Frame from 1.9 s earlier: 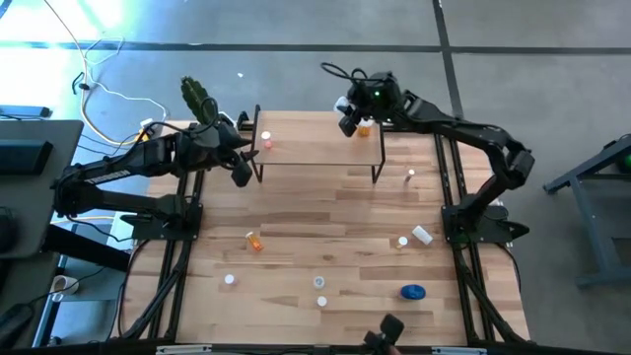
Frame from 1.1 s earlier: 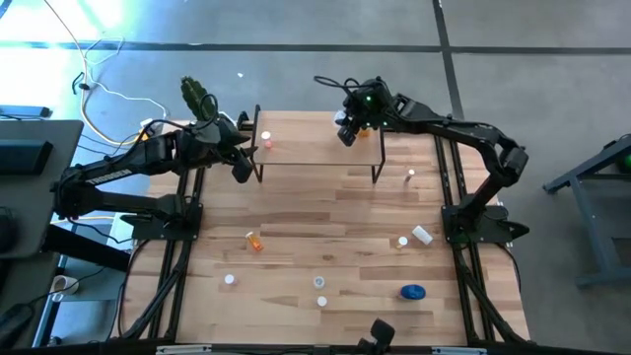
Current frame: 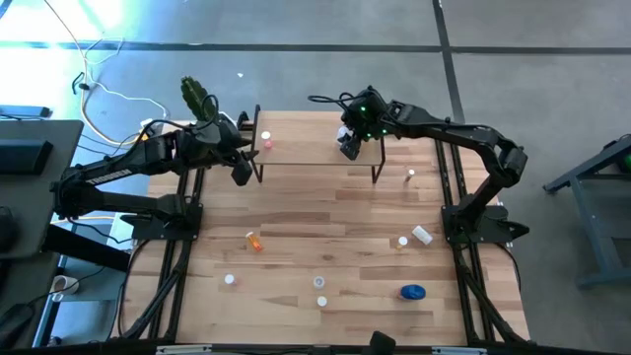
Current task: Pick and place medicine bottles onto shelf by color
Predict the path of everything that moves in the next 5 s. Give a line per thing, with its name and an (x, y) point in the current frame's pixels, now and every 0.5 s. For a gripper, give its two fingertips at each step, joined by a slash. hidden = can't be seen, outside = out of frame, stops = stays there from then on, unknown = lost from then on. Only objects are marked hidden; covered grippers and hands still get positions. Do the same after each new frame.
robot's left gripper: (253, 143)/(259, 152) (256, 151)/(262, 162) (253, 185)/(257, 198) (236, 216)/(240, 230) (232, 244)/(235, 259) (224, 265)/(228, 279) (224, 270)/(230, 283) (226, 273)/(233, 285) (230, 270)/(237, 282) stops
robot's right gripper: (339, 141)/(345, 131) (336, 132)/(344, 120) (332, 121)/(340, 108) (330, 119)/(338, 107) (328, 132)/(335, 120) (326, 139)/(334, 126) stops

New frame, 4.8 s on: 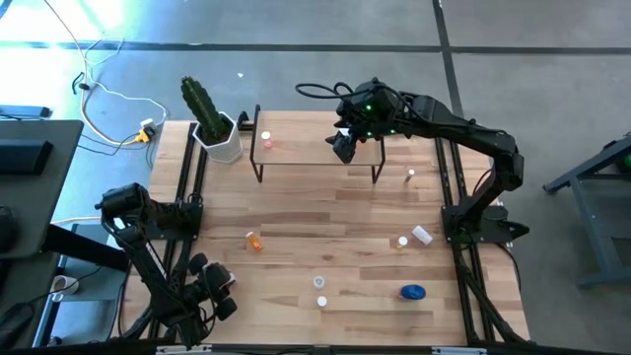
white-capped vial with purple contents: (231, 280) (234, 268) (243, 240) (247, 198) (249, 158) (250, 121) (252, 98) hidden hidden hidden hidden
robot's left gripper: (230, 273)/(234, 279) (231, 268)/(236, 274) (245, 234)/(249, 241) (247, 193)/(252, 198) (249, 147)/(255, 152) (249, 111)/(255, 116) (249, 91)/(255, 96) (260, 90)/(265, 95) (263, 108)/(268, 112) (268, 113)/(273, 117) (268, 113)/(273, 118)
robot's right gripper: (327, 141)/(335, 128) (327, 141)/(335, 128) (327, 141)/(336, 128) (330, 134)/(339, 121) (336, 120)/(346, 109) (343, 108)/(354, 97) (347, 103)/(359, 92) stops

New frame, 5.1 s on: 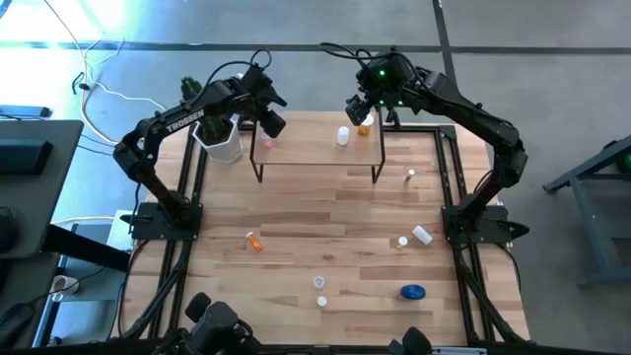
robot's left gripper: (267, 114)/(273, 120) (267, 107)/(276, 115) (260, 98)/(270, 107) (268, 135)/(276, 142) (271, 157)/(278, 166) (271, 170)/(276, 181) (271, 179)/(275, 190) stops
robot's right gripper: (348, 102)/(359, 92) (348, 102)/(359, 92) (349, 108)/(360, 97) (357, 112)/(367, 100) (384, 128)/(395, 116) (397, 165)/(409, 156) (407, 210)/(418, 201) (410, 248)/(417, 235) (423, 280)/(424, 263) (418, 297)/(417, 279) (414, 301)/(414, 283)

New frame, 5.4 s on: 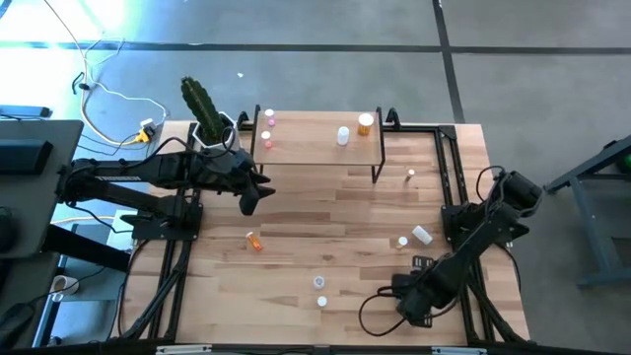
blue-lidded jar: hidden hidden hidden (357, 187) (361, 158) (366, 129) (365, 144) stops
robot's right gripper: (414, 300)/(415, 289) (391, 294)/(394, 283) (370, 251)/(375, 241) (361, 195)/(366, 185) (367, 152)/(369, 140) (373, 138)/(374, 127) (371, 152)/(371, 142) (370, 154)/(370, 144) (370, 153)/(369, 139) (368, 152)/(368, 137) (363, 141)/(364, 125)

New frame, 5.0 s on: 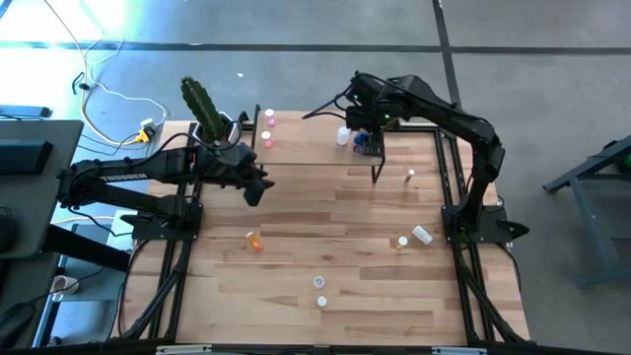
robot's left gripper: (268, 175)/(274, 183) (262, 189)/(268, 197) (247, 209)/(256, 213) (254, 218)/(262, 226) (263, 228)/(265, 241) (262, 236)/(262, 249) stops
robot's right gripper: (363, 141)/(364, 125) (362, 132)/(366, 116) (360, 139)/(366, 125) (354, 170)/(358, 155) (340, 201)/(342, 184) (342, 229)/(343, 209) (326, 267)/(325, 248) (315, 286)/(314, 269) (315, 290)/(314, 273) (316, 292)/(315, 276) (316, 290)/(316, 278)

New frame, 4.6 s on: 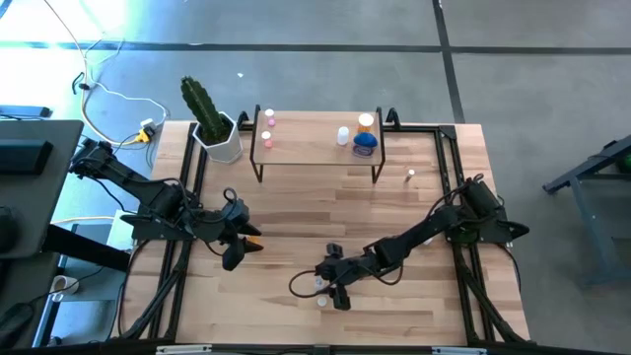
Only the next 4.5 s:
white bottle with grey-centred cap: (319, 282) (320, 281) (319, 276) (312, 244) (312, 192) (325, 130) (323, 119) (324, 106) (327, 111) (329, 117)
robot's left gripper: (261, 235)/(263, 248) (261, 235)/(262, 248) (261, 231)/(263, 244) (265, 217)/(268, 230) (267, 191)/(272, 204) (264, 168)/(271, 179) (260, 152)/(268, 163) (255, 144)/(264, 153) stops
robot's right gripper: (317, 292)/(315, 276) (316, 289)/(316, 279) (314, 284)/(315, 277) (306, 247)/(308, 240) (310, 187)/(314, 181) (323, 128)/(327, 123) (319, 119)/(324, 113) (320, 109)/(325, 104) (324, 116)/(328, 111) (326, 122)/(331, 117)

